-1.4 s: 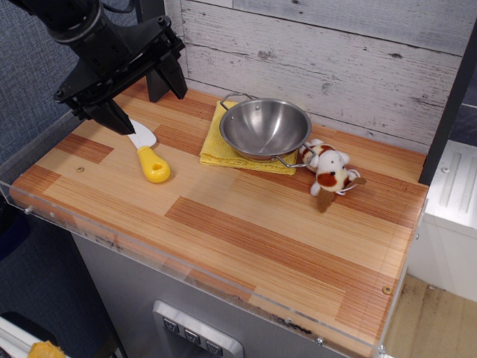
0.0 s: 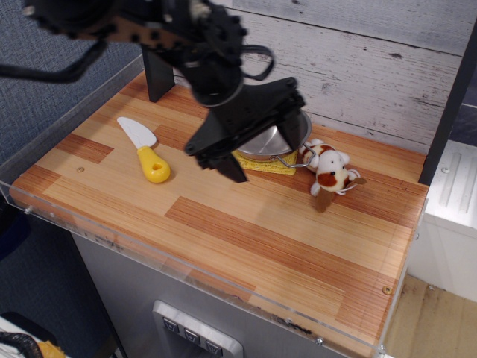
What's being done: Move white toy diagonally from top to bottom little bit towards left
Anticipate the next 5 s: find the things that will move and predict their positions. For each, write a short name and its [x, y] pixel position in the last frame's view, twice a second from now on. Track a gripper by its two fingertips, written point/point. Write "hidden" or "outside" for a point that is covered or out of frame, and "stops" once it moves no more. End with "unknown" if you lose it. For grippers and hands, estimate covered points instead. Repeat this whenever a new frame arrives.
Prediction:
white and brown plush dog: [329, 169] [329, 169] [331, 169] [332, 169] [332, 169] [333, 168] [334, 168] [334, 169] [343, 156] [333, 137] [297, 126]
black robot gripper: [243, 181]/[295, 148] [286, 173]/[339, 144] [320, 176]/[370, 151] [324, 190]/[376, 163] [329, 204]/[382, 175] [329, 194]/[382, 169] [322, 189]/[364, 171] [329, 191]/[353, 181] [341, 179]/[363, 169] [328, 158]/[352, 147] [286, 147]/[313, 133]

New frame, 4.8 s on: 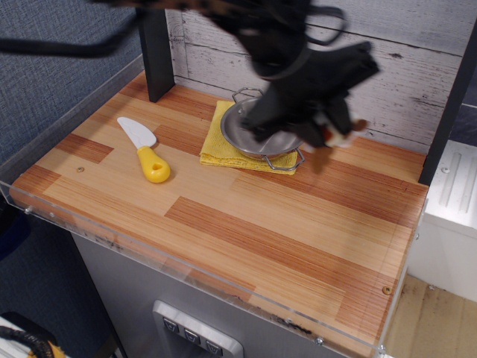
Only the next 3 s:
white and brown plush dog: [327, 125] [244, 138] [174, 171] [172, 189] [170, 207] [173, 208] [176, 210]
black robot gripper: [320, 145]/[346, 133] [233, 159]/[259, 145] [164, 192]/[187, 178] [163, 211]/[188, 197] [162, 230]/[189, 216] [166, 208]/[205, 188] [170, 185]/[222, 159]

